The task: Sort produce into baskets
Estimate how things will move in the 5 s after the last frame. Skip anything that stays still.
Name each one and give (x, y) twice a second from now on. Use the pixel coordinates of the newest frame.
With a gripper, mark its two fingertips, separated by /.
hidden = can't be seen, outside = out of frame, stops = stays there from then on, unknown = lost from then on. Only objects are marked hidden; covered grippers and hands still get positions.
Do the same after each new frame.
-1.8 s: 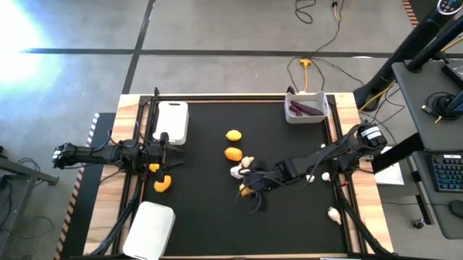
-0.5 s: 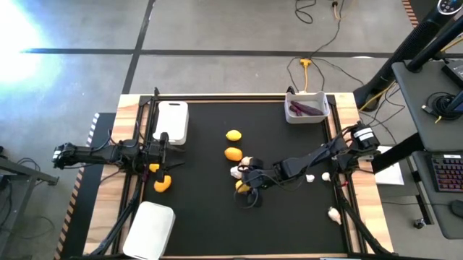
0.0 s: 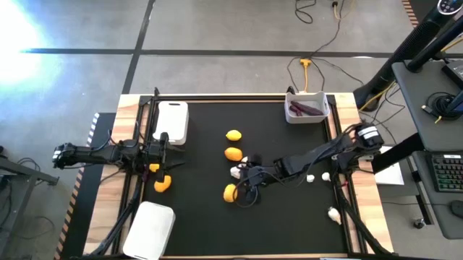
small garlic bulb: (310, 178) hidden hidden hidden hidden hidden hidden (248, 183) stops
right gripper: (242, 176)/(247, 196) (290, 168)/(297, 186) (303, 169)/(309, 186) (291, 173)/(296, 187) (271, 176)/(275, 188) (252, 180)/(255, 189) (251, 175)/(256, 189) (280, 160)/(285, 176) (310, 148)/(313, 165) (320, 143)/(323, 160) (302, 153)/(305, 169)

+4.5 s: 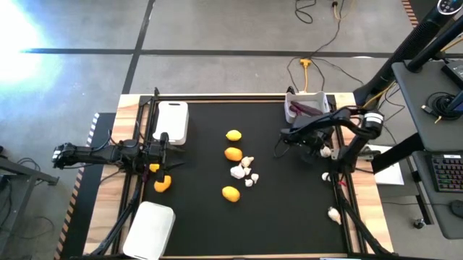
large garlic bulb: (326, 151) hidden hidden hidden hidden hidden (242, 186) stops
right gripper: (320, 143)/(323, 160) (302, 153)/(305, 169) (283, 164)/(286, 177) (265, 174)/(268, 186) (264, 176)/(268, 190) (263, 179)/(268, 194) (270, 179)/(276, 196) (313, 171)/(319, 187) (322, 171)/(327, 184) (322, 172)/(326, 182) (300, 181)/(303, 189)

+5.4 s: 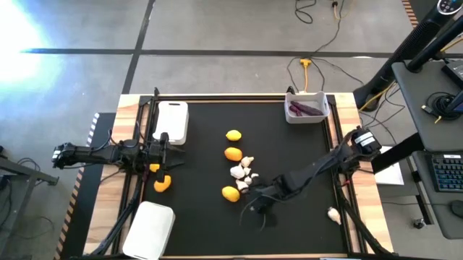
large pointed garlic bulb: (334, 215) (334, 215) (334, 215) (334, 215) (334, 215) (334, 217) (326, 223) hidden (252, 199) (242, 197) (236, 201)
right gripper: (253, 196)/(257, 204) (241, 199)/(245, 208) (244, 195)/(250, 209) (293, 205)/(304, 217) (321, 208)/(331, 222) (334, 210)/(330, 222) (328, 217)/(320, 227) (286, 206)/(287, 217) (251, 193)/(252, 205) (241, 190)/(241, 202) (237, 194)/(236, 206)

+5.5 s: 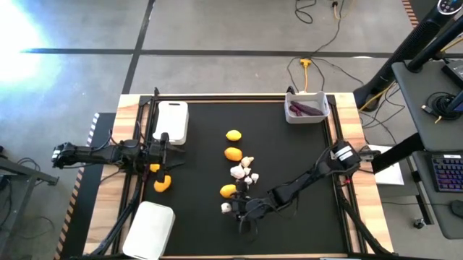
left gripper: (185, 151)/(185, 162) (182, 144)/(179, 154) (180, 152)/(174, 163) (200, 162)/(196, 172) (216, 182)/(212, 192) (220, 209)/(214, 220) (223, 211)/(214, 224) (223, 205)/(220, 221) (224, 203)/(227, 216) (208, 209)/(211, 222) (190, 216)/(194, 229)
right gripper: (229, 201)/(229, 213) (227, 197)/(229, 214) (229, 192)/(232, 208) (240, 179)/(241, 195) (251, 175)/(252, 190) (255, 173)/(256, 188) (260, 177)/(261, 193) (268, 182)/(270, 198) (276, 187)/(279, 204) stops

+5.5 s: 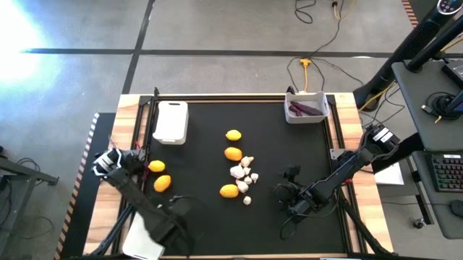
yellow lemon: (229, 191) (229, 191) (229, 191) (229, 191) hidden (221, 188) stops
left gripper: (172, 224)/(175, 235) (147, 221)/(155, 230) (153, 216)/(162, 226) (180, 211)/(187, 226) (228, 198)/(229, 215) (242, 194)/(240, 210) (245, 195)/(244, 207) (234, 199)/(234, 208) (201, 206)/(203, 214) (169, 213)/(173, 220) (158, 214)/(163, 223)

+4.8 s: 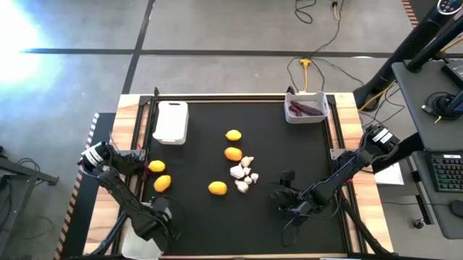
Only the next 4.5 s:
left gripper: (150, 217)/(155, 224) (171, 210)/(174, 221) (193, 202)/(194, 218) (241, 183)/(240, 199) (243, 178)/(240, 194) (243, 181)/(239, 192) (238, 181)/(234, 192) (181, 212)/(181, 224) (166, 212)/(169, 225) (151, 211)/(157, 225)
right gripper: (276, 194)/(279, 210) (276, 194)/(279, 210) (276, 194)/(279, 210) (276, 194)/(279, 210) (276, 192)/(279, 208) (273, 184)/(275, 200) stops

